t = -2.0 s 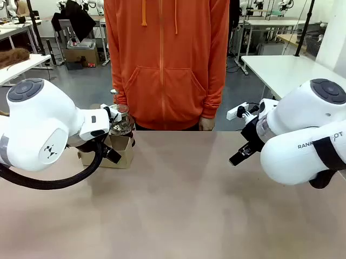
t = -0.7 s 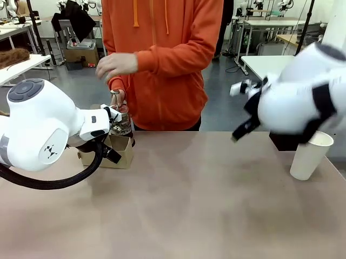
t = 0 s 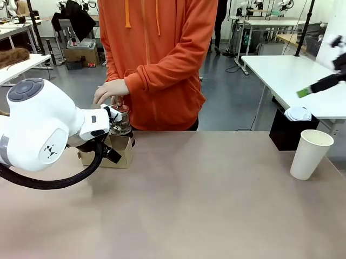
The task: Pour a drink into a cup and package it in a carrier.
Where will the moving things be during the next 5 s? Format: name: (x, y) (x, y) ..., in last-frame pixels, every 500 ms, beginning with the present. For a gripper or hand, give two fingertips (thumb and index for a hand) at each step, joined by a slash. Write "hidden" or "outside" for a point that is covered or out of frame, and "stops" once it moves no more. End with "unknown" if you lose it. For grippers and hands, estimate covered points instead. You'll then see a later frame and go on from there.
glass French press: (122, 124) (122, 124) (122, 124) (122, 124) (123, 124) (125, 116) (127, 108) (128, 96) (128, 82) (124, 76) (122, 78)
white paper cup: (310, 155) (310, 155) (310, 155) (310, 155) (310, 155) (310, 155) (310, 155) (308, 155) (305, 156) stops
hand on the left: (120, 104)/(114, 107) (120, 104)/(114, 107) (120, 104)/(114, 107) (120, 105)/(114, 108) outside outside outside outside outside (115, 59)/(110, 64) (115, 62)/(109, 65)
hand on the right: (103, 101)/(94, 103) (106, 101)/(96, 103) (99, 91)/(98, 105) (99, 93)/(100, 106) (102, 96)/(103, 107) (109, 93)/(107, 101) (117, 91)/(111, 94) (118, 77)/(111, 80) (118, 61)/(111, 65) (113, 53)/(106, 57) (110, 55)/(103, 60)
robot's right gripper: (305, 94)/(299, 96) (341, 113)/outside (335, 114)/(342, 117) (334, 113)/(340, 117) (339, 126)/outside (329, 140)/(340, 153) (318, 150)/(327, 163) (312, 149)/(318, 163) (298, 151)/(303, 164) (290, 151)/(294, 163) (290, 151)/(293, 162)

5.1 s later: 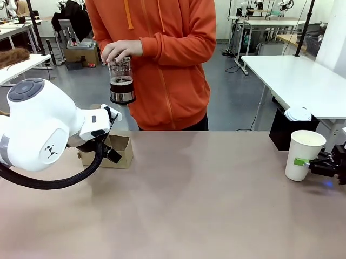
glass French press: (122, 79) (136, 75) (152, 71) (170, 73) (186, 78) (200, 87) (205, 90) (206, 90) (208, 89) (208, 90) (201, 96)
white paper cup: (303, 155) (271, 130) (239, 111) (225, 118) (225, 122) stops
hand on the left: (115, 62)/(109, 65) (128, 58)/(124, 64) (143, 55)/(141, 63) (160, 54)/(159, 63) (178, 56)/(176, 67) (199, 66)/(195, 74) (211, 68)/(208, 77) (216, 69)/(213, 77) (221, 69)/(217, 78) (222, 69)/(217, 79) (208, 71)/(201, 82)
hand on the right: (109, 56)/(102, 60) (127, 50)/(120, 53) (146, 46)/(139, 47) (168, 46)/(161, 46) (187, 51)/(187, 52) (204, 63)/(216, 68) (213, 71)/(228, 79) (217, 72)/(232, 84) (220, 74)/(234, 87) (220, 74)/(234, 88) (207, 70)/(222, 80)
robot's right gripper: (291, 150)/(294, 160) (281, 117)/(280, 123) (233, 107)/(227, 110) (219, 117)/(212, 121) (221, 119)/(213, 123) stops

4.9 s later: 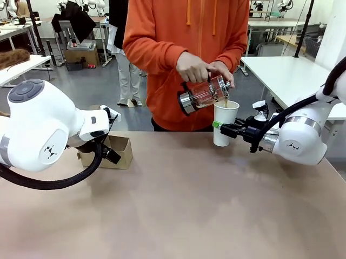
glass French press: (204, 94) (191, 101) (134, 117) (110, 124) stops
white plastic lid: hidden hidden hidden hidden hidden hidden hidden (301, 98) (246, 82) (234, 96) (228, 105)
hand on the left: (215, 69)/(206, 80) (181, 80)/(179, 91) (134, 91)/(128, 98) (117, 104)/(112, 108) (123, 125)/(120, 130) (135, 129)/(131, 135) (150, 125)/(146, 133) (172, 115)/(169, 123) (209, 112)/(209, 142) (213, 113)/(213, 144) (214, 113)/(213, 143)
hand on the right: (211, 70)/(228, 80) (187, 74)/(197, 76) (136, 93)/(131, 94) (110, 103)/(103, 103) (180, 107)/(183, 114) (220, 115)/(224, 121) (276, 97)/(291, 95) (287, 101)/(312, 98) (234, 78)/(247, 82) (221, 94)/(231, 100) (216, 100)/(225, 108)

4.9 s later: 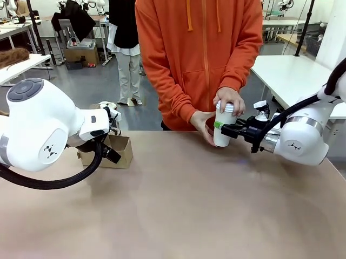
glass French press: (110, 124) (110, 124) (110, 123) (110, 123) (127, 117) (179, 98) (244, 74) hidden hidden hidden hidden
white paper cup: (225, 124) (225, 124) (226, 116) (231, 79) (234, 56) stops
white plastic lid: (228, 105) (228, 105) (229, 96) (235, 52) (238, 24) stops
hand on the left: (216, 113)/(215, 145) (192, 113)/(191, 137) (125, 120)/(125, 126) (119, 110)/(115, 114) (131, 98)/(125, 101) (154, 89)/(148, 93) outside outside outside outside outside
hand on the right: (215, 103)/(222, 111) (220, 95)/(231, 105) (212, 116)/(214, 123) (210, 117)/(211, 122) (210, 110)/(209, 115) (210, 100)/(208, 105) outside outside outside outside outside
robot's left gripper: (118, 162)/(100, 150) (118, 162)/(100, 150) (118, 162)/(100, 150) (118, 162)/(100, 150) (118, 162)/(100, 150) (118, 162)/(100, 150) (118, 162)/(100, 150) (115, 149)/(96, 138) (107, 108)/(83, 101) (109, 107)/(85, 104) (102, 115)/(97, 114)
robot's right gripper: (222, 120)/(214, 124) (222, 120)/(214, 124) (221, 120)/(214, 123) (221, 80)/(213, 83) (226, 51)/(217, 54) stops

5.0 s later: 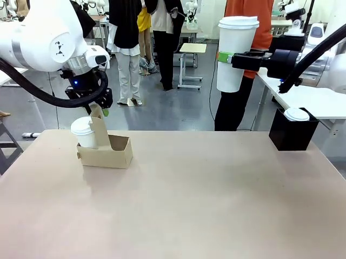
white paper cup: (235, 55) (235, 55) (235, 55) (235, 55) (235, 55) (235, 55) (235, 55) (235, 55) (235, 55) (237, 56) (245, 69)
white plastic lid: (239, 22) (239, 22) (239, 22) (239, 22) (239, 22) (239, 22) (239, 22) (239, 22) (239, 22) (241, 23) (249, 38)
brown cardboard cup carrier: (105, 146) (105, 146) (105, 146) (102, 134) (120, 133) (159, 157) (178, 174) (180, 183) stops
white lidded paper cup: (89, 139) (89, 139) (89, 139) (84, 127) (101, 124) (140, 149) (161, 167) (164, 176) stops
hand on the right: outside outside outside outside (238, 90)/(238, 94) (214, 81)/(214, 85) outside outside outside outside (209, 97)/(210, 101)
robot's left gripper: (102, 115)/(97, 114) (100, 115)/(95, 115) (100, 116)/(100, 116) (96, 106)/(95, 106) (116, 92)/(115, 92) (158, 117)/(157, 117) (182, 141)/(181, 141) (183, 149)/(182, 149) (184, 150)/(183, 150) (198, 147)/(173, 146) (193, 123)/(167, 119)
robot's right gripper: (226, 53)/(218, 56) (226, 53)/(218, 56) (226, 53)/(218, 56) (226, 53)/(218, 56) (226, 53)/(218, 56) (226, 53)/(218, 56) (226, 53)/(218, 56) (227, 53)/(218, 56) (227, 53)/(218, 56) (227, 54)/(219, 56) (239, 66)/(235, 64)

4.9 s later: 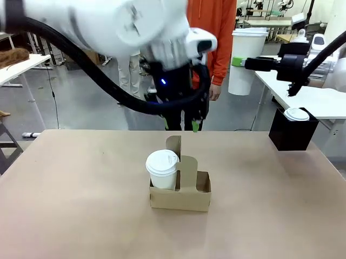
white paper cup: (246, 63) (239, 93) (232, 116) (222, 128) (209, 144) (205, 156) (204, 167) (203, 175) (203, 178) stops
white plastic lid: (250, 32) (242, 64) (234, 88) (224, 102) (213, 119) (208, 133) (206, 146) (204, 156) (203, 160) stops
hand on the left: outside outside (147, 108)/(146, 113) (143, 115)/(142, 120) (148, 123)/(147, 128) (152, 131)/(149, 137) outside (150, 135)/(147, 141) (154, 132)/(151, 138) (159, 129)/(156, 135) (161, 129)/(157, 134)
hand on the right: (210, 97)/(211, 100) (206, 101)/(207, 104) (202, 105)/(202, 109) (205, 110)/(205, 114) (214, 117)/(215, 122) (215, 120)/(216, 125) (214, 122)/(213, 127) (216, 125)/(217, 130) (221, 127)/(223, 132) (225, 128)/(227, 132) (227, 127)/(228, 131)
robot's left gripper: (200, 129)/(170, 125) (142, 105)/(125, 96) (107, 131)/(105, 111) (104, 140)/(105, 120) (87, 152)/(91, 132) (82, 161)/(86, 142) (81, 159)/(85, 139) stops
robot's right gripper: (237, 62)/(232, 61) (233, 86)/(235, 86) (214, 119)/(220, 125) (208, 124)/(218, 132) (192, 141)/(203, 152) (189, 151)/(200, 162) (189, 164)/(201, 177) (188, 173)/(201, 186) (191, 171)/(207, 187) (218, 151)/(233, 169) (286, 124)/(290, 138)

